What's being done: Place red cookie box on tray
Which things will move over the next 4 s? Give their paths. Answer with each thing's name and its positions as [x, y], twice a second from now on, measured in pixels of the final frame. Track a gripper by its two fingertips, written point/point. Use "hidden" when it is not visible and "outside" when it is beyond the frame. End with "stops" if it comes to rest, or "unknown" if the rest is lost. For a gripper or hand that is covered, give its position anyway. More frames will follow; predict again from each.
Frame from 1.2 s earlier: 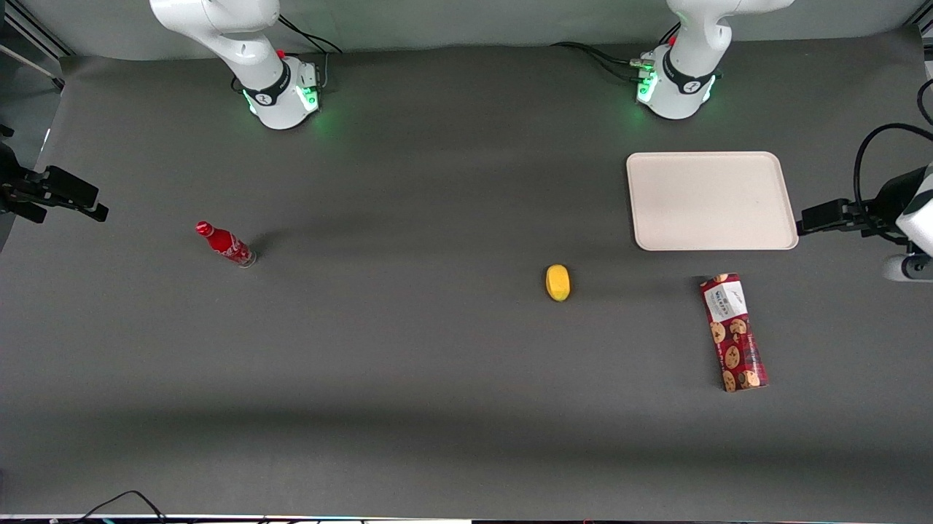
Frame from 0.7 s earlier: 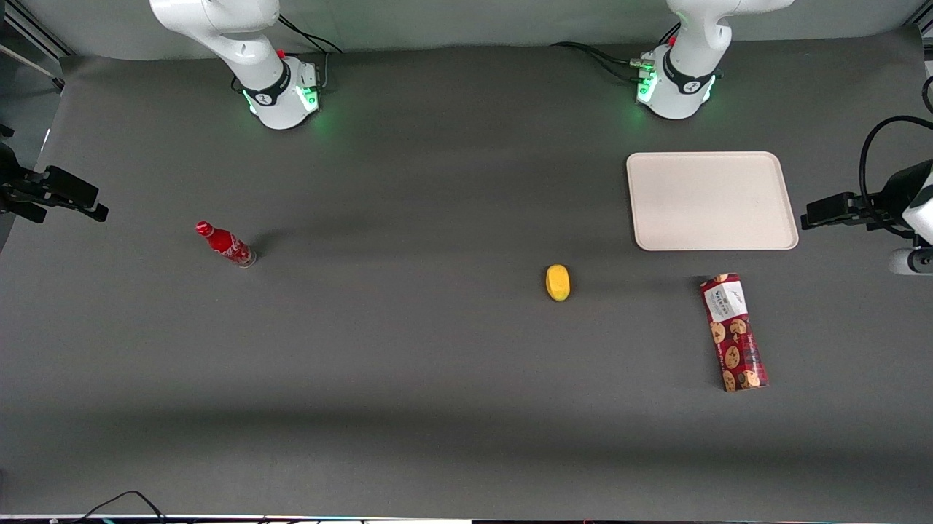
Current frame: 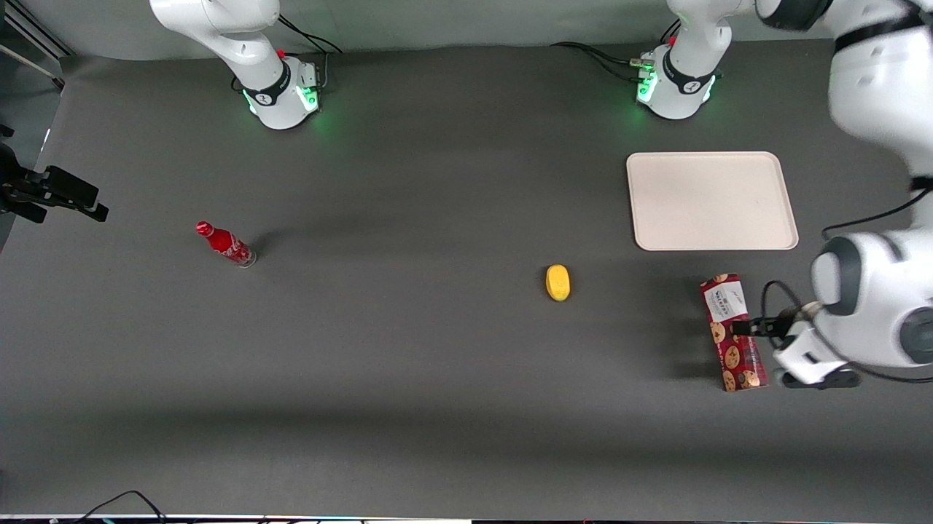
red cookie box: [733, 332] [733, 332] [752, 319] [790, 294] [832, 205] [817, 174] [791, 190] [783, 196] [783, 196]
gripper: [738, 325]/[784, 323] [719, 338]/[750, 337] [740, 350]/[746, 350] [784, 320]/[791, 320] [832, 216]/[840, 215] [815, 192]/[822, 191] [801, 198]/[807, 198] [788, 203]/[821, 203] [835, 196]/[886, 199]

